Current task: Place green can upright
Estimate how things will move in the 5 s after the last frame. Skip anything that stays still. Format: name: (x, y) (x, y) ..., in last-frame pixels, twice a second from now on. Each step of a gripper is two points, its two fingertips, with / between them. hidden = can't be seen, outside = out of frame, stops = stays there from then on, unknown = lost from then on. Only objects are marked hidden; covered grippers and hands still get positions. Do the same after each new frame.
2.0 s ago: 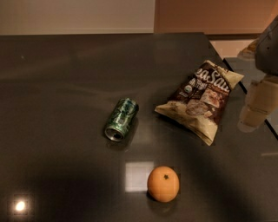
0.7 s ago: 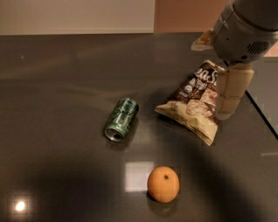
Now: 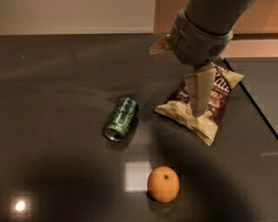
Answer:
green soda can: (122, 120) (122, 120) (122, 120) (122, 120) (122, 120) (122, 120) (122, 120) (124, 121) (124, 120) (124, 114) (123, 107)
robot gripper: (150, 53)/(197, 117) (123, 64)/(182, 117) (105, 75)/(171, 117) (95, 87)/(164, 118) (93, 101)/(163, 123) (93, 108)/(160, 128) (93, 112)/(158, 131) (106, 120)/(144, 131) (110, 122)/(137, 130) (109, 113)/(134, 125) (108, 104)/(131, 120)

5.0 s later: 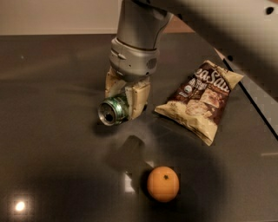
green soda can: (123, 107) (112, 106) (100, 104) (95, 104) (100, 104) (104, 105) (106, 107) (108, 112) (109, 114) stops
robot gripper: (108, 104)/(131, 120) (99, 100)/(119, 119) (90, 96)/(106, 118) (86, 93)/(99, 118) (93, 94)/(103, 119) (99, 95)/(107, 120) (101, 95)/(110, 121) (104, 100)/(112, 125) (105, 103)/(113, 127) stops

